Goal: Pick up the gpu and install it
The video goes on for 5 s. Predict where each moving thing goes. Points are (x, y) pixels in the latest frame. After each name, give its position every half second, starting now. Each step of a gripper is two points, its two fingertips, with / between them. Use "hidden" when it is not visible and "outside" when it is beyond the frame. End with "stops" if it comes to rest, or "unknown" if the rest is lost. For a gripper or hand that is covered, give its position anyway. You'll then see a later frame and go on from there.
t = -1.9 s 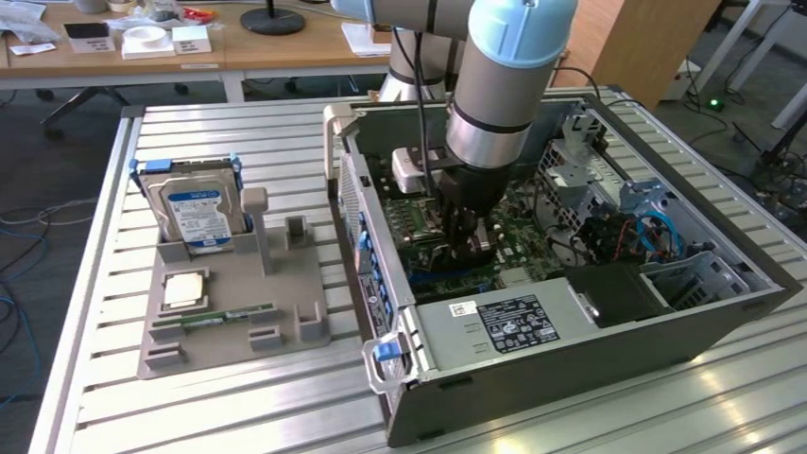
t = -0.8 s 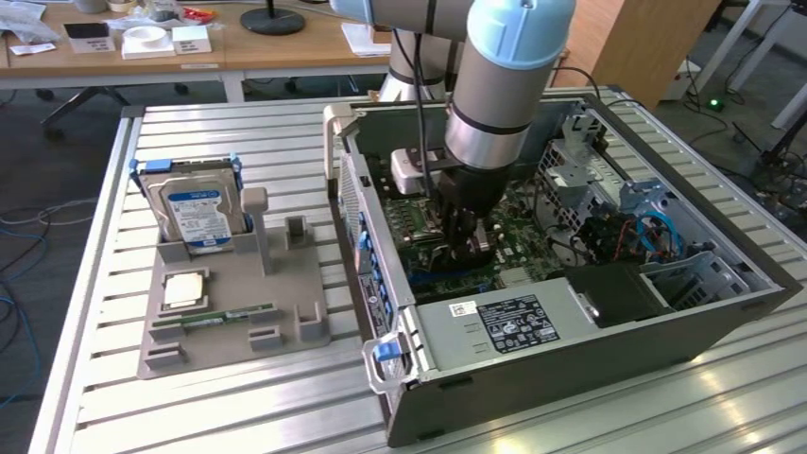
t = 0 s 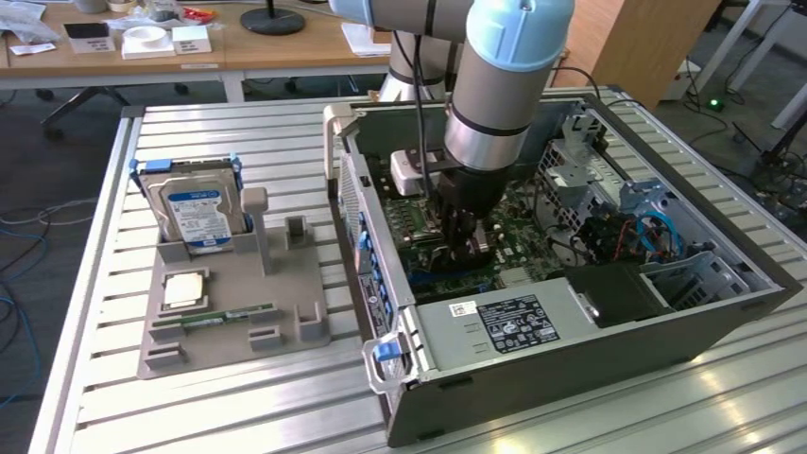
gripper: (444, 254)/(448, 264) (444, 254)/(448, 264) (444, 254)/(448, 264) (444, 254)/(448, 264) (444, 254)/(448, 264) (443, 251)/(450, 266) (441, 245)/(452, 271) (441, 244)/(453, 272) (442, 241)/(453, 270) (443, 235)/(456, 263) (446, 227)/(458, 255)

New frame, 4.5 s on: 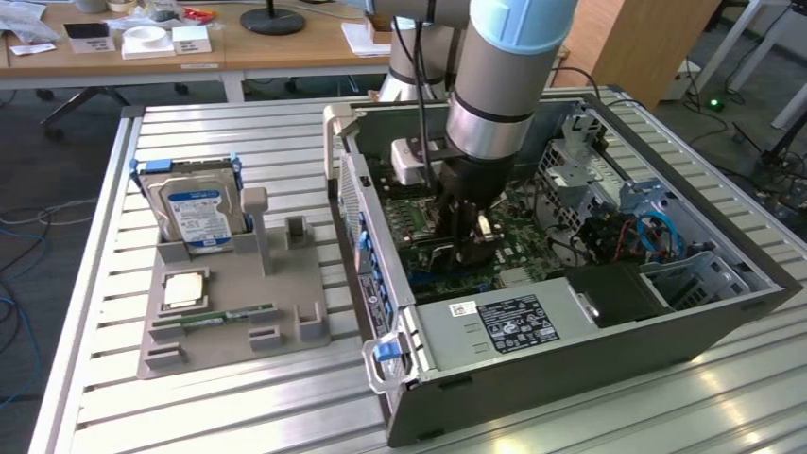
gripper: (443, 235)/(456, 263) (446, 227)/(458, 255) (447, 220)/(460, 249) (449, 214)/(462, 243) (450, 209)/(464, 238) (452, 203)/(465, 232) (453, 199)/(467, 229) (454, 194)/(468, 223) stops

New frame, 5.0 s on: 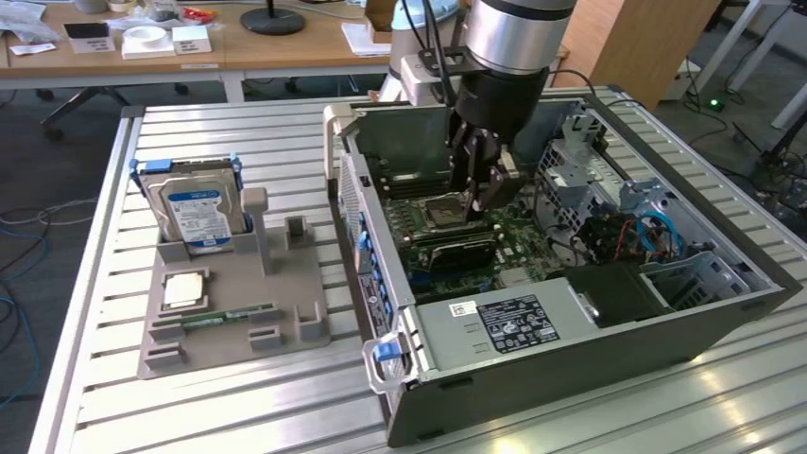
gripper: (455, 190)/(469, 219) (456, 187)/(470, 217) (458, 180)/(472, 210) (460, 173)/(475, 202) (461, 166)/(477, 196) (463, 160)/(479, 190) (463, 160)/(479, 189) (463, 160)/(479, 189) (463, 160)/(479, 189) (466, 167)/(475, 185) (468, 172)/(473, 180)

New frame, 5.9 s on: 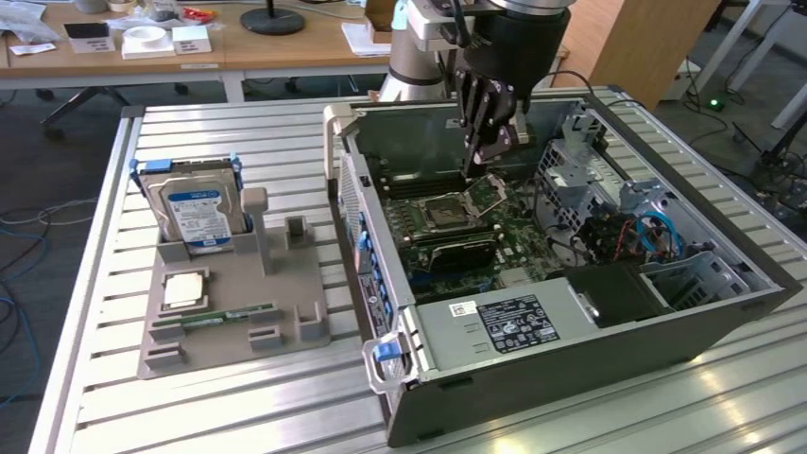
gripper: (470, 176)/(470, 176) (470, 176)/(470, 176) (470, 177)/(470, 178) (468, 183)/(468, 184) (466, 189)/(466, 190) (465, 192)/(466, 192) (464, 190)/(465, 191) (463, 189)/(463, 189) (461, 192)/(461, 192) (459, 197)/(459, 198) (457, 202)/(457, 203)

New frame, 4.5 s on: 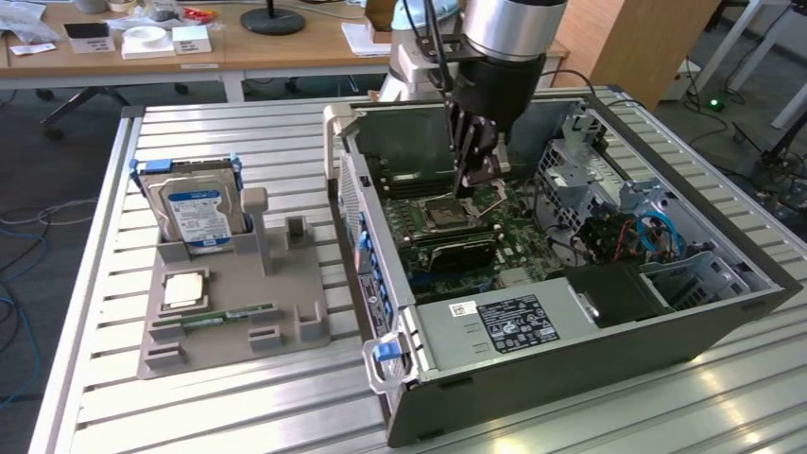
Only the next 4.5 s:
gripper: (459, 197)/(459, 198) (457, 202)/(457, 203) (456, 207)/(456, 207) (456, 208)/(456, 208) (455, 209)/(455, 209) (454, 214)/(454, 214) (453, 219)/(453, 220) (452, 223)/(452, 224) stops

